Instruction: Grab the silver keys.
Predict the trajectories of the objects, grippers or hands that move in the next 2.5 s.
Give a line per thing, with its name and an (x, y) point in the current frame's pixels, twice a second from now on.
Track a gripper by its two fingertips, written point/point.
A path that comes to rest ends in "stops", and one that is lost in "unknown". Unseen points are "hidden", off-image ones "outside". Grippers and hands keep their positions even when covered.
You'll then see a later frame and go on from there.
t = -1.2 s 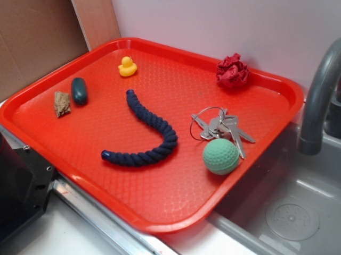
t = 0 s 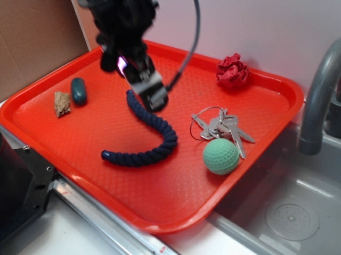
silver keys on a ring: (221, 129) (221, 129) (221, 129) (222, 128) (167, 100) (90, 30)
dark blue rope: (147, 136) (147, 136) (147, 136) (147, 136) (143, 138) (141, 139)
robot's right gripper: (134, 75)/(156, 99) (174, 105)/(194, 132) (199, 116)/(210, 133) (209, 122)/(213, 129) (186, 103)/(190, 109) (70, 7)/(76, 6)

